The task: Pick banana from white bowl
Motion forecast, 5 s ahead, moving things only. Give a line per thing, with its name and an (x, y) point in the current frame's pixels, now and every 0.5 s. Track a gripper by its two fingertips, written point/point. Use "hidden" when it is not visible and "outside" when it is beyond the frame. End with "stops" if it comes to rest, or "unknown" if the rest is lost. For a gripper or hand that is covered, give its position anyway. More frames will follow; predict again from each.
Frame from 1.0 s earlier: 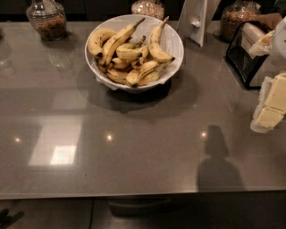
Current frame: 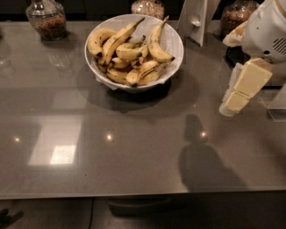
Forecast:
robot gripper with cream fingers: (225, 112)/(225, 42) (197, 98)/(203, 38) (179, 90)/(193, 38) (166, 81)/(182, 31) (143, 64)/(164, 20) (127, 52)/(148, 18) (122, 50)/(142, 22) (122, 54)/(141, 28) (122, 58)/(140, 34) (122, 61)/(139, 38) (124, 61)/(137, 40)

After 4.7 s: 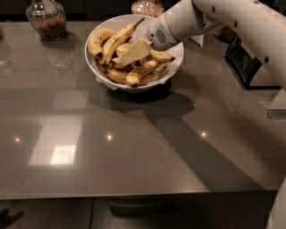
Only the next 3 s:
greenish-yellow banana: (129, 51) (129, 50) (130, 50) (131, 49) (136, 48) (142, 47) (148, 48)
long yellow banana: (120, 40) (120, 40) (120, 40) (121, 41) (120, 43) (120, 46) (122, 49)
robot gripper with cream fingers: (123, 62)/(139, 38) (125, 61)/(136, 41) (127, 59)/(137, 41) (130, 57)/(138, 40) (136, 56)/(144, 39) (143, 55)/(152, 38) (153, 55)/(163, 35)

